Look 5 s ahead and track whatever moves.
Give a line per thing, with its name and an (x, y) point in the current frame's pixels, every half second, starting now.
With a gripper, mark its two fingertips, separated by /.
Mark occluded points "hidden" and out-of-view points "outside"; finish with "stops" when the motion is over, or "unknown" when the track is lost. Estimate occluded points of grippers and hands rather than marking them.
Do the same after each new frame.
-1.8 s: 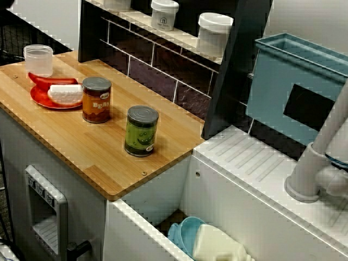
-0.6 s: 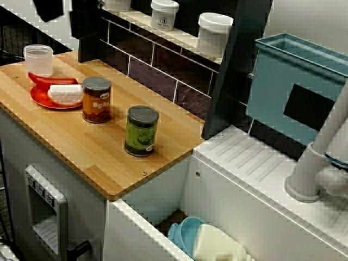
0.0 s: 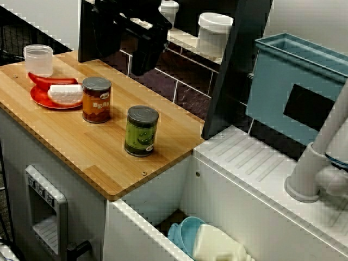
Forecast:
green can: (141, 131) (141, 131) (141, 131) (141, 131) (141, 131) (141, 131) (141, 131) (141, 131) (141, 131) (143, 129) (144, 119)
black robot gripper: (104, 57)/(136, 76) (90, 84)/(121, 104) (79, 99)/(113, 117) (80, 107)/(115, 123) (79, 107)/(114, 123) (77, 112)/(111, 128) (64, 141)/(97, 156) (88, 148)/(120, 161) (116, 148)/(141, 156) (133, 154)/(142, 157) (147, 145)/(153, 147)

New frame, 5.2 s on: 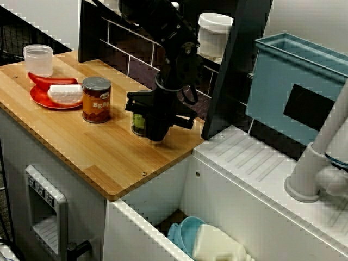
green can: (145, 114) (143, 107) (141, 104) (139, 102) (136, 100) (136, 100) (136, 100) (137, 99) (142, 97) stops
orange beans can: (97, 100) (97, 100) (97, 100) (97, 100) (97, 100) (99, 98) (100, 95) (102, 92) (104, 86) stops
black robot gripper: (152, 140)/(158, 141) (154, 127)/(160, 129) (142, 125)/(148, 127) (130, 123)/(136, 125) (119, 120)/(125, 122) (113, 117)/(119, 119) (107, 114)/(113, 117) (104, 110)/(110, 112) (113, 99)/(119, 102) (108, 99)/(114, 101) (105, 100)/(111, 102)

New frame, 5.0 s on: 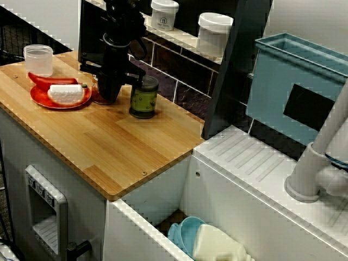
orange beans can: (104, 84) (103, 79) (103, 75) (101, 72) stops
black robot gripper: (105, 100)/(111, 102) (105, 90)/(111, 92) (104, 80)/(110, 82) (96, 75)/(109, 78) (79, 75)/(106, 82) (72, 72)/(98, 81) (70, 72)/(92, 81) (68, 71)/(86, 82) (67, 71)/(83, 84) (66, 72)/(80, 86) (60, 76)/(73, 91)

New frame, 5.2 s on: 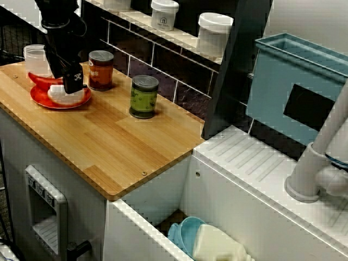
white and orange toy sushi: (66, 95) (66, 95) (66, 95) (66, 95) (68, 93) (71, 91) (72, 87) (79, 84) (92, 92) (105, 103) (116, 112)
black robot gripper: (57, 78)/(70, 94) (54, 80)/(67, 96) (55, 84)/(68, 100) (57, 89)/(70, 104) (60, 91)/(72, 105) (64, 92)/(75, 104) (65, 87)/(76, 100) (71, 84)/(83, 97) (84, 92)/(96, 106) (97, 102)/(110, 117) (106, 111)/(120, 127)

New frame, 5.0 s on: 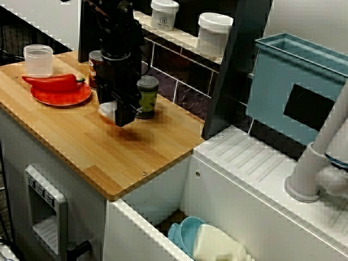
white and orange toy sushi: (116, 112) (122, 122) (121, 125) stops
black robot gripper: (106, 111)/(120, 127) (111, 121)/(126, 136) (106, 121)/(126, 135) (94, 104)/(115, 117) (83, 87)/(103, 98) (71, 70)/(91, 80) (63, 67)/(82, 77) (57, 66)/(74, 78) (51, 66)/(65, 78) (48, 71)/(63, 84) (50, 78)/(65, 90)

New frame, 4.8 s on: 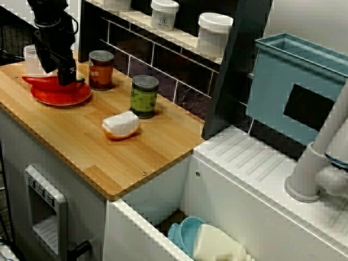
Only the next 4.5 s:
red chili pepper: (54, 83) (55, 83) (62, 81) (70, 80) (77, 78) (81, 93) (85, 103) (86, 104) (84, 109) (84, 109)
black robot gripper: (48, 73)/(63, 86) (54, 82)/(69, 94) (63, 81)/(77, 93) (72, 80)/(85, 91) (80, 78)/(93, 89) (85, 93)/(97, 104) (88, 102)/(100, 114) (87, 102)/(101, 115) (80, 101)/(100, 115) (80, 90)/(101, 103)

